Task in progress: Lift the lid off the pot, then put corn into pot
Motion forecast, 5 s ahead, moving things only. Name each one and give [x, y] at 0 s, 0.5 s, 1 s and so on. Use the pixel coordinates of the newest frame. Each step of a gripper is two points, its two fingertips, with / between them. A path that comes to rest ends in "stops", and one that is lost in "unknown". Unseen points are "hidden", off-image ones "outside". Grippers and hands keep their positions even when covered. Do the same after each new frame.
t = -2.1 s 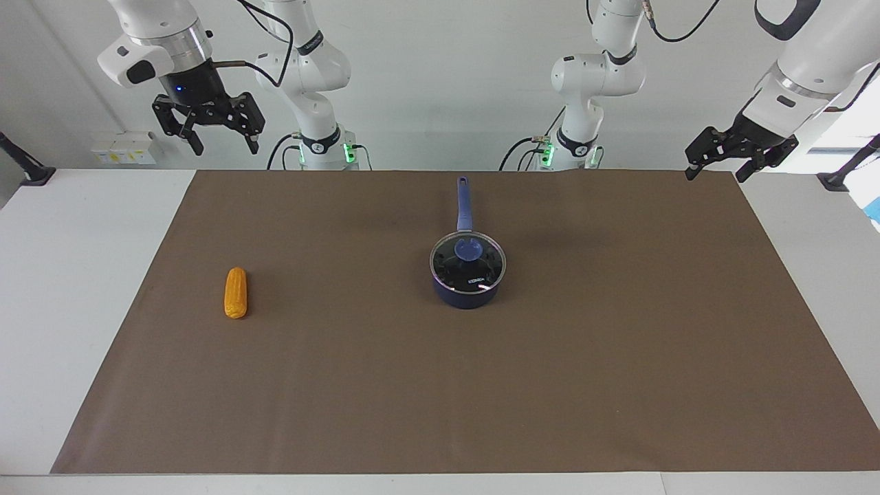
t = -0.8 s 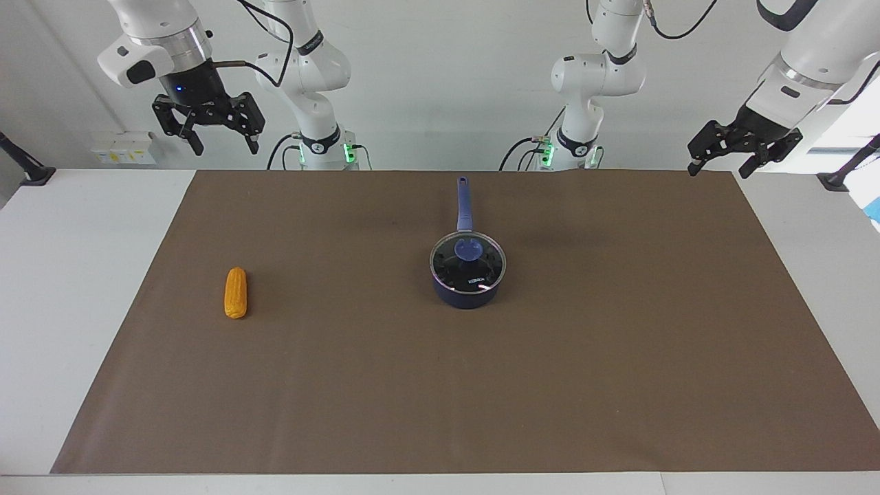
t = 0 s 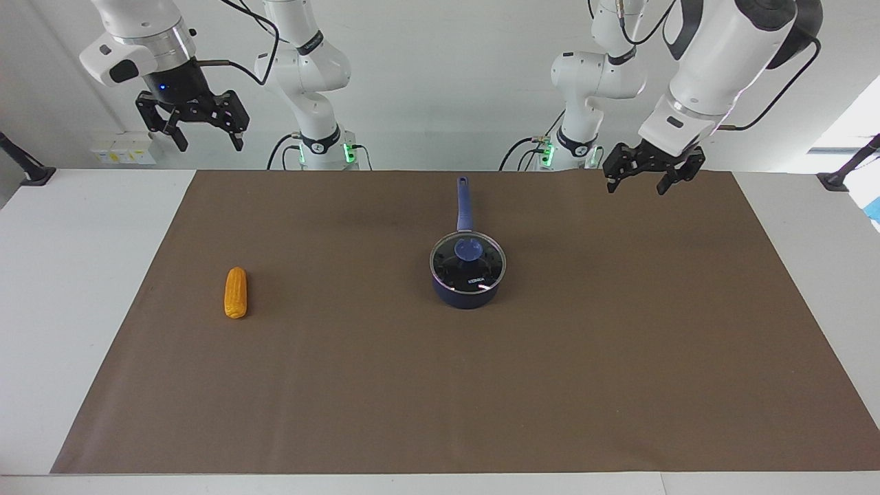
yellow corn cob: [236, 293] [236, 293] [236, 293] [236, 293] [236, 293] [236, 293] [236, 293] [235, 292] [221, 281] [222, 264] [230, 247]
robot's left gripper: [613, 190]/[659, 192] [560, 208]/[605, 208] [509, 225]/[553, 225] [468, 247]/[509, 245] [453, 249]/[493, 247] [451, 249]/[491, 247] [453, 254]/[492, 252] [453, 255]/[491, 252] [452, 257]/[490, 254] [457, 258]/[480, 256] [460, 258]/[477, 255]
robot's right gripper: [186, 147]/[238, 147] [186, 155]/[237, 154] [186, 220]/[236, 217] [194, 293]/[241, 288] [206, 316]/[249, 309] [214, 311]/[254, 303] [219, 309]/[251, 302] [226, 305]/[243, 301] [213, 289]/[232, 285] [214, 278]/[234, 274] [219, 259]/[239, 255]

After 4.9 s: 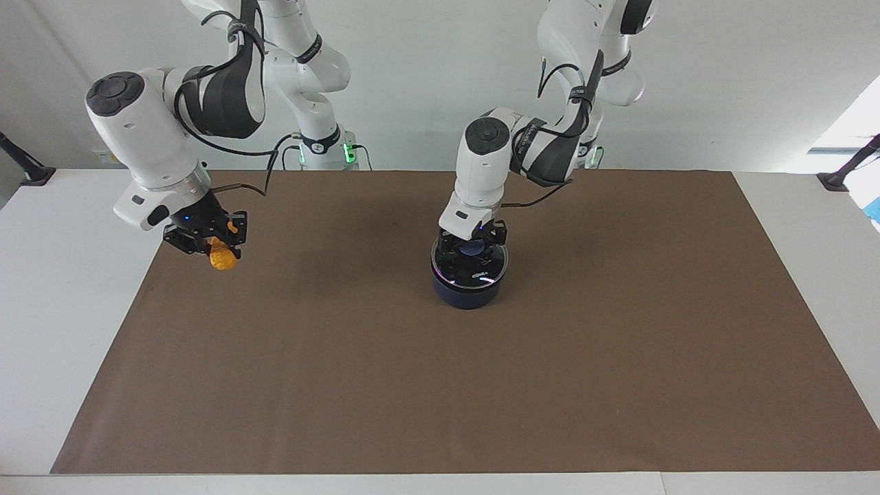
yellow corn cob: [223, 247] [256, 246] [326, 239] [423, 239] [453, 255] [465, 265] [467, 264] [467, 270] stops
glass lid with blue knob: [470, 256] [475, 254] [533, 248] [599, 250] [640, 252] [669, 255] [665, 266] [657, 275] stops
robot's left gripper: [460, 258]/[477, 256] [468, 255]/[486, 252] [525, 250]/[543, 245] [586, 253]/[604, 248] [640, 254]/[658, 250] [663, 258]/[679, 254] [657, 271]/[672, 268] [651, 279]/[665, 276] [647, 279]/[679, 272] [667, 262]/[703, 256] [664, 243]/[706, 240]
robot's right gripper: [214, 261]/[234, 257] [258, 257]/[278, 254] [321, 247]/[341, 247] [411, 243]/[429, 244] [449, 266]/[467, 267] [456, 272]/[473, 273] [459, 271]/[475, 271] [457, 276]/[473, 277] [464, 277]/[480, 277] [455, 278]/[481, 278] [448, 275]/[486, 275]

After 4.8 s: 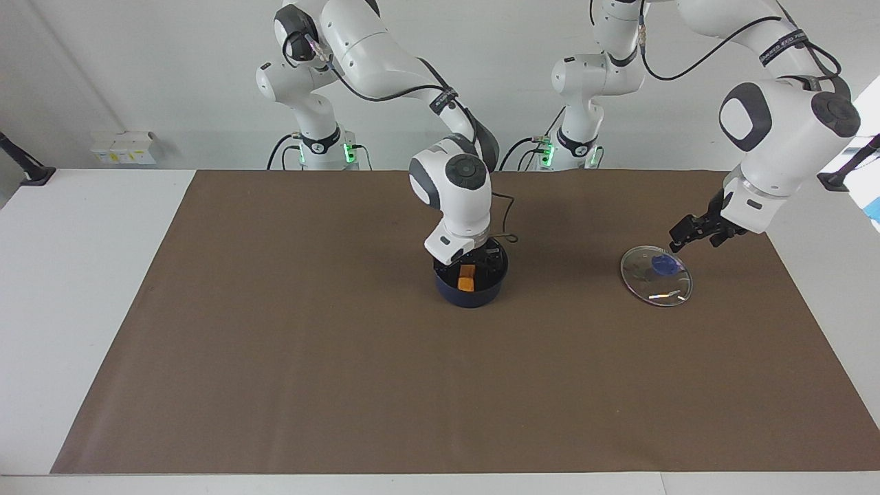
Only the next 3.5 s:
robot's left gripper: [673, 248]/[712, 244] [660, 224]/[704, 223] [662, 191]/[707, 191] [660, 190]/[705, 190] [663, 181]/[709, 184] [668, 170]/[715, 173] stops
robot's right gripper: [448, 277]/[486, 277] [428, 264]/[470, 265] [357, 233]/[403, 236] [260, 189]/[310, 190] [211, 166]/[261, 167] [202, 157]/[253, 159] [197, 151]/[249, 151] [194, 153]/[247, 152]

